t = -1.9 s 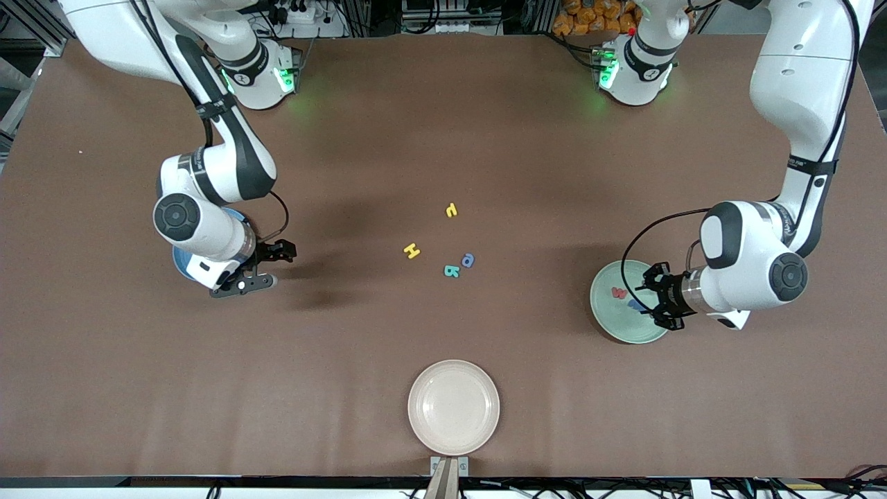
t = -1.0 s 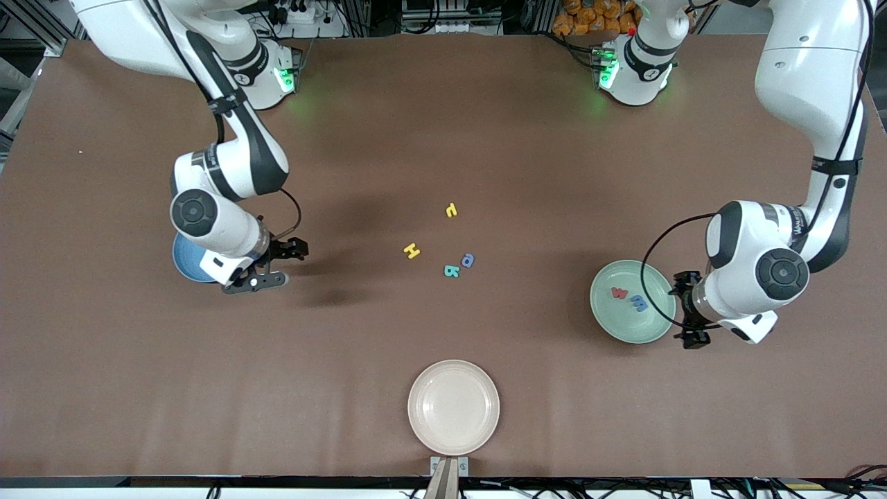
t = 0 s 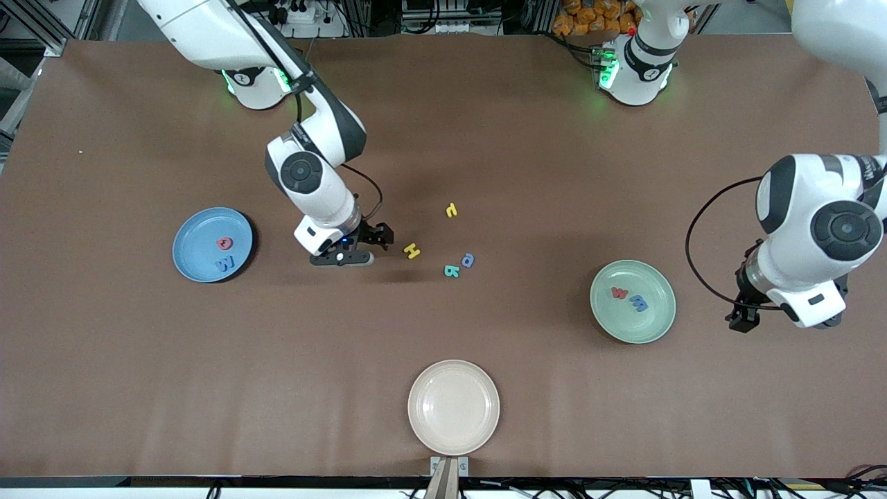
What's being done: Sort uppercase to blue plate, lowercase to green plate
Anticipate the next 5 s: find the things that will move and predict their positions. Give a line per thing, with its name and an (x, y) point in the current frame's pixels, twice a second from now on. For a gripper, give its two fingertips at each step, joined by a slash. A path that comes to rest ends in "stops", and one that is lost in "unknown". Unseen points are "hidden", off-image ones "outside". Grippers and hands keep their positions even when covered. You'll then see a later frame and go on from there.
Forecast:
robot's left gripper: (732, 318)/(740, 276) (721, 280)/(743, 244) (720, 257)/(755, 232) (726, 256)/(768, 244) (725, 246)/(771, 238) (669, 263)/(712, 257) (628, 283)/(669, 276) (612, 291)/(652, 284) (609, 293)/(648, 285) stops
robot's right gripper: (349, 249)/(385, 247) (377, 247)/(412, 253) (385, 241)/(414, 258) (389, 238)/(415, 258) (382, 244)/(416, 252) (380, 252)/(414, 240) (387, 257)/(416, 238) (395, 260)/(422, 243) (402, 258)/(427, 242) (402, 258)/(426, 243) (405, 258)/(422, 248)

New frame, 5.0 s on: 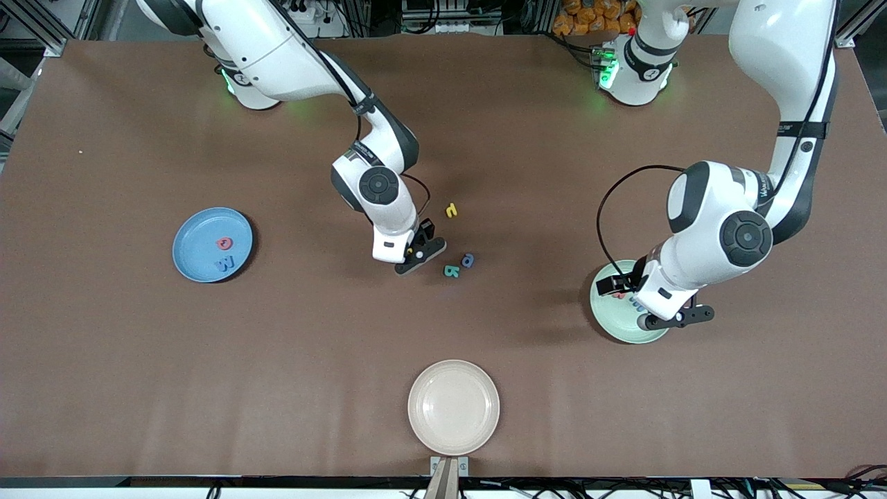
robot's left gripper: (603, 292)/(642, 285) (602, 292)/(642, 285) (602, 292)/(641, 285) (601, 292)/(640, 284) (575, 286)/(613, 275) (531, 270)/(566, 253) (493, 249)/(525, 229) (451, 233)/(482, 216) (434, 226)/(464, 212) stops
robot's right gripper: (405, 258)/(422, 247) (407, 258)/(419, 250) (406, 260)/(417, 252) (396, 269)/(407, 261) (372, 282)/(382, 273) (322, 288)/(333, 277) (253, 285)/(262, 274) (199, 258)/(208, 247) (183, 237)/(192, 227) stops

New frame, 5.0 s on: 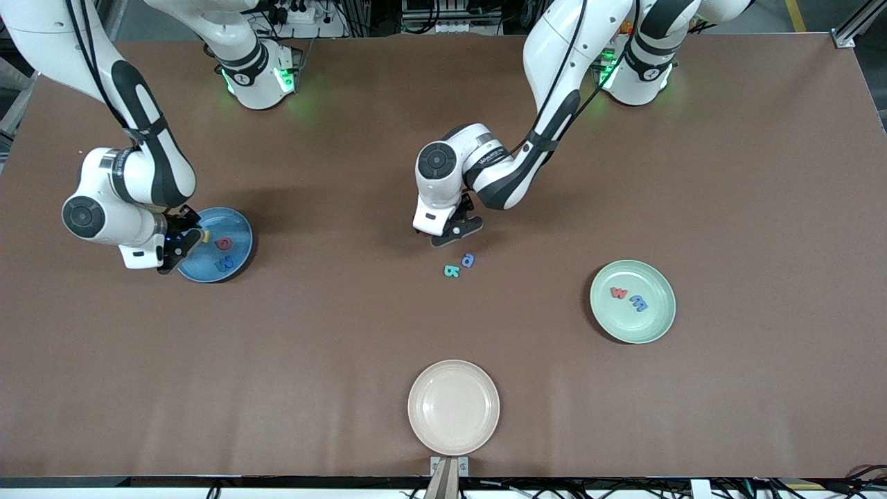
robot's left gripper: (429, 229)/(459, 216) (430, 224)/(460, 211) (433, 218)/(463, 205) (433, 218)/(463, 205) (435, 216)/(459, 206) (441, 213)/(449, 209) (466, 238)/(475, 232) (571, 298)/(578, 290) (646, 314)/(652, 305) (631, 310)/(647, 290) (619, 312)/(643, 283)
robot's right gripper: (184, 242)/(197, 227) (185, 243)/(201, 227) (192, 244)/(208, 229) (198, 253)/(216, 238) (214, 257)/(235, 244) (251, 253)/(272, 242) (264, 254)/(292, 244) (272, 248)/(309, 243) (317, 248)/(357, 241) (373, 233)/(410, 236) (401, 242)/(436, 251)

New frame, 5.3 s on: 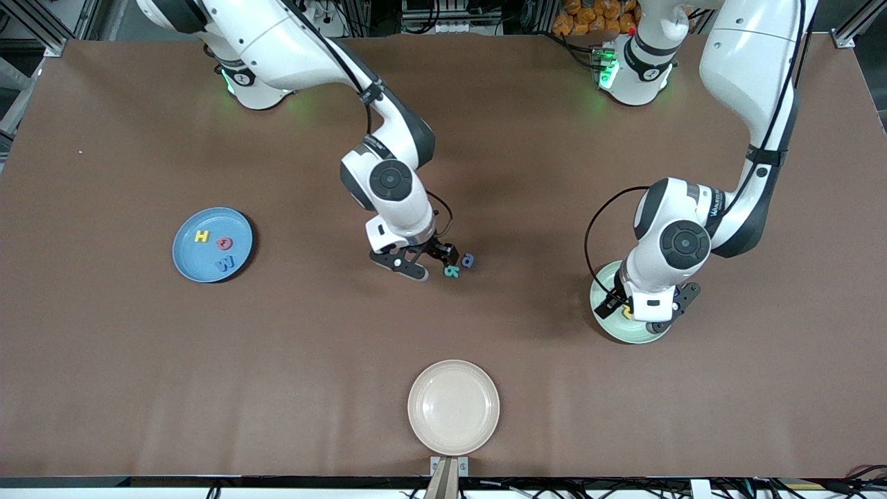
robot's right gripper: (413, 250)/(446, 263) (420, 257)/(453, 269) (424, 266)/(458, 274) (425, 268)/(460, 275) (424, 270)/(457, 275) (432, 269)/(458, 273) (436, 268)/(461, 272) (440, 269)/(457, 272) (443, 270)/(457, 272) (443, 270)/(457, 272) (427, 278)/(442, 279)

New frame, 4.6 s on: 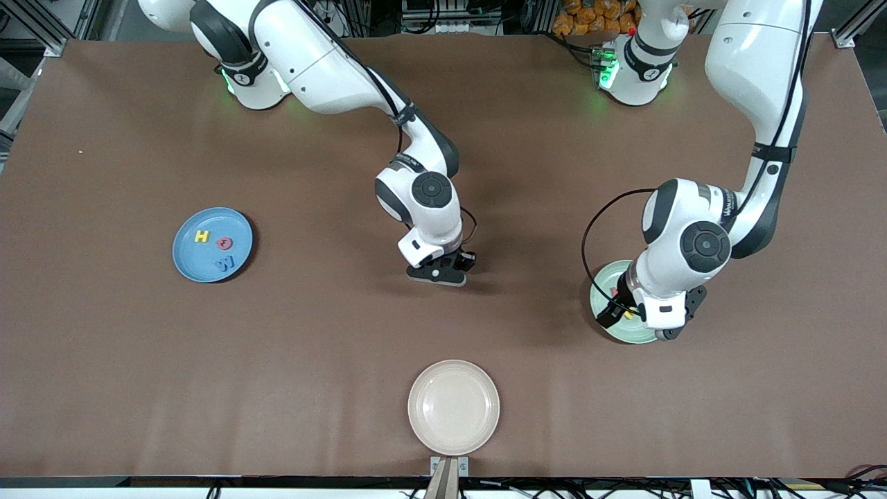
teal uppercase R: hidden hidden hidden hidden hidden (233, 231) (216, 229) stops
robot's left gripper: (603, 318)/(626, 288) (597, 316)/(620, 286) (589, 314)/(611, 284) (569, 308)/(593, 279) (537, 296)/(562, 269) (485, 264)/(516, 245) (474, 258)/(508, 246) (462, 271)/(489, 249) (465, 281)/(480, 250) (463, 280)/(474, 249) (462, 281)/(473, 250)
robot's right gripper: (442, 271)/(456, 273) (425, 279)/(439, 280) (393, 288)/(409, 287) (348, 288)/(363, 285) (284, 275)/(299, 268) (236, 256)/(250, 248) (201, 240)/(213, 230) (196, 223)/(208, 213) (194, 224)/(214, 210) (189, 235)/(222, 220) (149, 241)/(191, 226)

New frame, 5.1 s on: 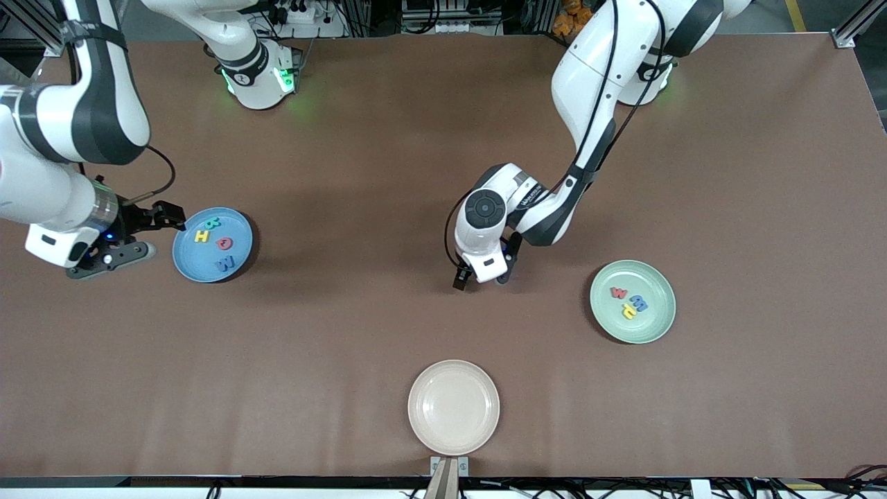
robot's left gripper: (461, 281)/(473, 250) (462, 282)/(473, 251) (463, 272)/(467, 258) (467, 273)/(471, 261) (522, 303)/(524, 290) (602, 317)/(604, 302) (655, 311)/(658, 294) (667, 317)/(674, 279) (664, 279)/(681, 244) (694, 244)/(722, 217) (732, 243)/(775, 226)
robot's right gripper: (139, 242)/(182, 226) (110, 237)/(160, 223) (86, 225)/(142, 213) (56, 224)/(117, 212) (45, 219)/(108, 213) (37, 217)/(98, 216) (38, 217)/(101, 213) (39, 214)/(101, 211) (29, 213)/(91, 211) stops

